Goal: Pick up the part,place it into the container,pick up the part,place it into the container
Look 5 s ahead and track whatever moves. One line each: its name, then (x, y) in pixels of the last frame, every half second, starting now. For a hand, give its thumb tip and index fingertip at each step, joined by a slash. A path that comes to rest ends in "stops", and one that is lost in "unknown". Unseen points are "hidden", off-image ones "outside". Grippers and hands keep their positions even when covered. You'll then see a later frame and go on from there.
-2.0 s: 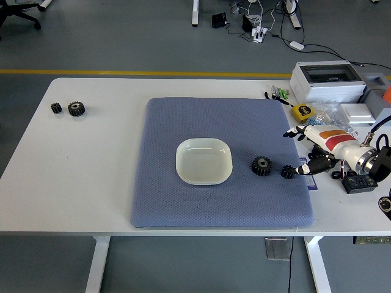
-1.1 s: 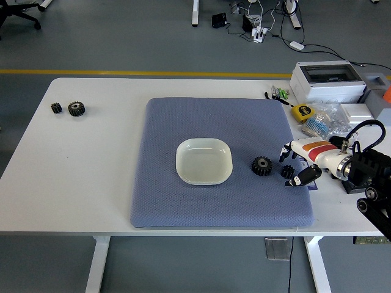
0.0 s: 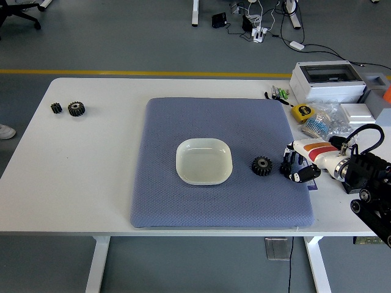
small black gear: (286, 169) (287, 165) (285, 166) (285, 165) (285, 165) (285, 165) (285, 166) (285, 167) (287, 165) (286, 163) (280, 160)
white and black robot hand: (286, 176)/(284, 162) (287, 173)/(285, 159) (273, 158)/(271, 143) (279, 164)/(276, 139) (276, 171)/(274, 138) (281, 174)/(282, 152) (281, 173)/(282, 157) (280, 173)/(282, 162) (280, 171)/(284, 160) (279, 169)/(283, 157) (272, 166)/(276, 154)

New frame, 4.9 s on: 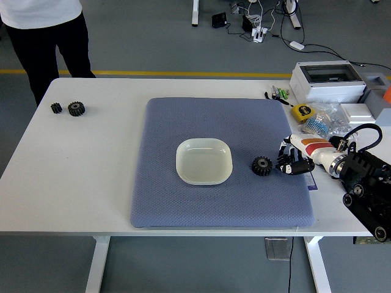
small black gear: (283, 161) (265, 157) (258, 156) (258, 156) (258, 156) (258, 156) (257, 157) (256, 160) (257, 155) (249, 147) (231, 142)
large black gear: (261, 166) (261, 166) (261, 166) (261, 166) (261, 166) (261, 166) (260, 167) (260, 169) (260, 164) (252, 157) (234, 152)
white and black robot hand: (276, 167)/(280, 155) (258, 161)/(259, 150) (239, 155)/(239, 142) (233, 160)/(232, 142) (241, 174)/(235, 137) (250, 177)/(247, 147) (254, 178)/(255, 153) (253, 177)/(256, 155) (253, 172)/(256, 150) (244, 166)/(248, 142) (227, 161)/(231, 137)

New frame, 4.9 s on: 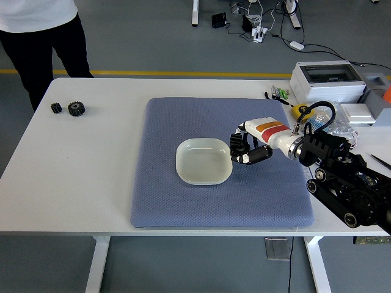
small black gear: (236, 140) (209, 151) (205, 159) (222, 164) stops
large black gear: (239, 150) (214, 159) (203, 167) (208, 169) stops
white and black robot hand: (232, 159)/(236, 135) (207, 169)/(211, 144) (196, 176)/(200, 153) (196, 174)/(195, 146) (205, 152)/(203, 115) (264, 116)/(271, 89) (358, 109)/(344, 85) (378, 99)/(364, 105) (389, 101)/(380, 108) stops

